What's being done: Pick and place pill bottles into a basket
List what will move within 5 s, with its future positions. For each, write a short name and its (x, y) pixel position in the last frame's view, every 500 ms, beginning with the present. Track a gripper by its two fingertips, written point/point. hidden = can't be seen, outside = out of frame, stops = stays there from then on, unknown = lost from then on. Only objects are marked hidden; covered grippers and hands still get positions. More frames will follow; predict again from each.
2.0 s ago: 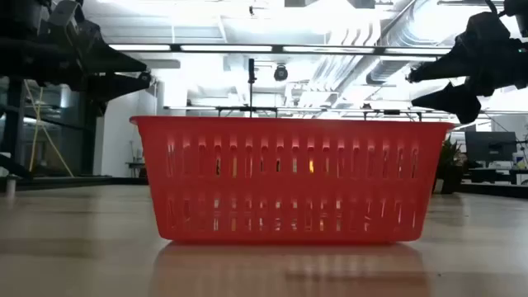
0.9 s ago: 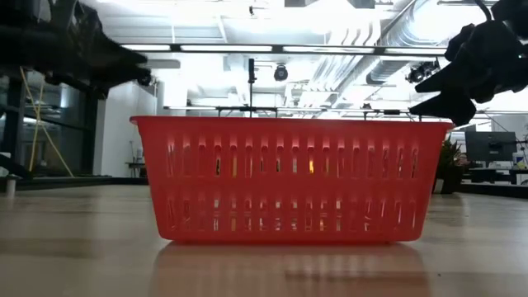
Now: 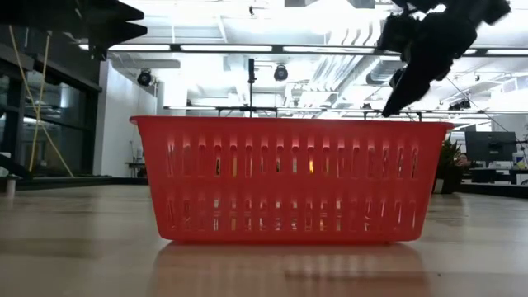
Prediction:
robot's right gripper: (389, 106)/(382, 118) (388, 91)/(381, 103) (373, 100)/(364, 110) (360, 115)/(353, 124) (352, 122)/(350, 125) (367, 143)/(363, 148) (348, 146)/(347, 149) (339, 151)/(339, 154) (340, 152)/(342, 155) (346, 156)/(348, 160) (344, 163)/(347, 168)

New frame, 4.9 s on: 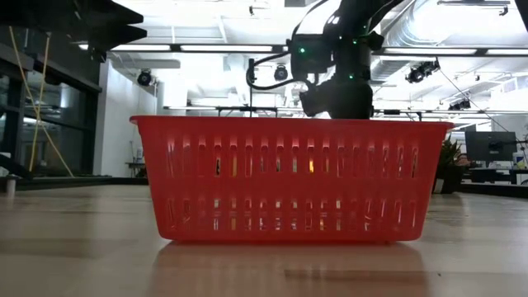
amber pill bottle: hidden hidden hidden hidden hidden hidden hidden (369, 101) (339, 55) (342, 68) (337, 103)
robot's right gripper: (346, 164)/(349, 168) (343, 167)/(346, 171) (349, 178)/(351, 182) (349, 178)/(350, 181) (352, 176)/(353, 180) (359, 146)/(360, 154) (372, 121)/(371, 135) (366, 97)/(364, 119) (331, 38)/(330, 71) (333, 52)/(331, 87) (330, 101)/(329, 130)

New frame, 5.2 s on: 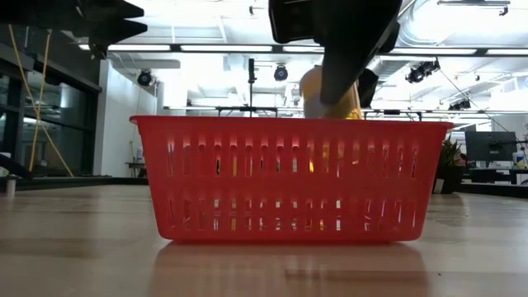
amber pill bottle: (333, 117) (339, 171) (342, 174) stops
amber pill bottle: (307, 177) (307, 177) (307, 177) (307, 177) (307, 177) (307, 177) (307, 177) (307, 177) (306, 174) (303, 162) (295, 135)
robot's left gripper: (146, 28)/(142, 11) (146, 26)/(141, 10) (146, 26)/(141, 9) (146, 26)/(141, 9) (145, 24)/(139, 6) (145, 22)/(138, 4) stops
robot's right gripper: (324, 107)/(324, 132) (321, 115)/(322, 139) (311, 128)/(314, 140) (308, 124)/(313, 132) (309, 132)/(318, 142) (292, 146)/(310, 156) (298, 163)/(318, 170) (301, 174)/(322, 179) (305, 175)/(324, 180) (309, 175)/(321, 179) (283, 132)/(295, 142)

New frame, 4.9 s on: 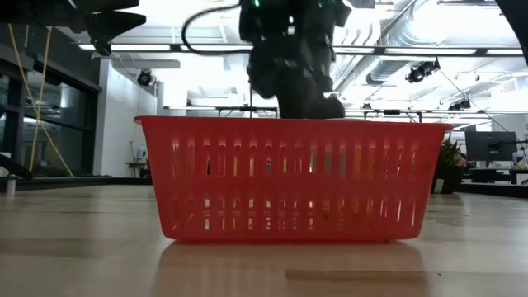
red plastic basket: (293, 178) (293, 178) (293, 178) (293, 178) (297, 178) (301, 179) stops
amber pill bottle: (300, 153) (271, 67) (294, 44) (275, 111) (273, 131) (270, 152) (268, 173) stops
robot's right gripper: (288, 146)/(300, 155) (264, 59)/(280, 83) (285, 29)/(299, 65) (268, 90)/(284, 120) (264, 156)/(281, 171) (247, 101)/(268, 131) (226, 79)/(245, 95) (225, 105)/(243, 118) (210, 127)/(239, 144) (226, 152)/(255, 160) (220, 163)/(251, 173)

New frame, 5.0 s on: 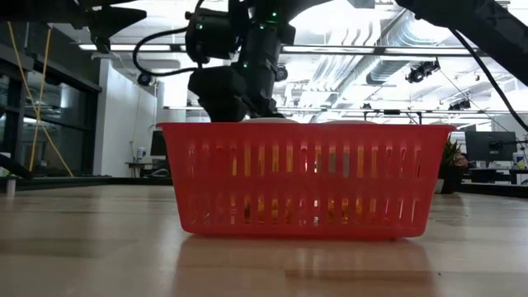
amber pill bottle: (238, 177) (238, 177) (238, 177) (245, 138) (253, 90) (263, 58) (278, 50) (292, 41) (299, 38) (302, 43) (302, 70)
robot's right gripper: (220, 163)/(251, 173) (224, 167)/(248, 174) (227, 166)/(243, 173) (230, 123)/(246, 136) (238, 66)/(255, 90) (251, 22)/(267, 64) (272, 14)/(286, 62) (287, 9)/(301, 58) outside/(311, 51) (300, 4)/(310, 52) outside/(324, 45)

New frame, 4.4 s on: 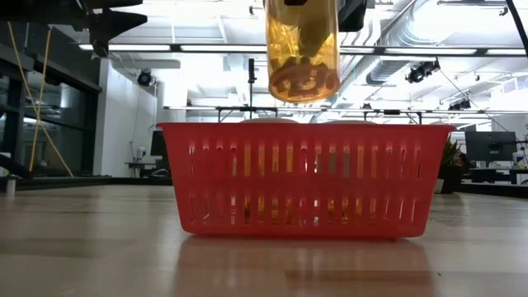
amber pill bottle: (302, 37) (302, 64) (302, 91) (301, 114) (304, 155) (307, 174) stops
robot's right gripper: (299, 7)/(308, 52) outside/(325, 45) (320, 55)/(327, 88) (301, 88)/(311, 107) (301, 117)/(312, 132) (304, 132)/(314, 144) (293, 68)/(310, 102) (224, 24)/(249, 59) (221, 52)/(241, 68) (238, 93)/(253, 102) (244, 108)/(255, 109)

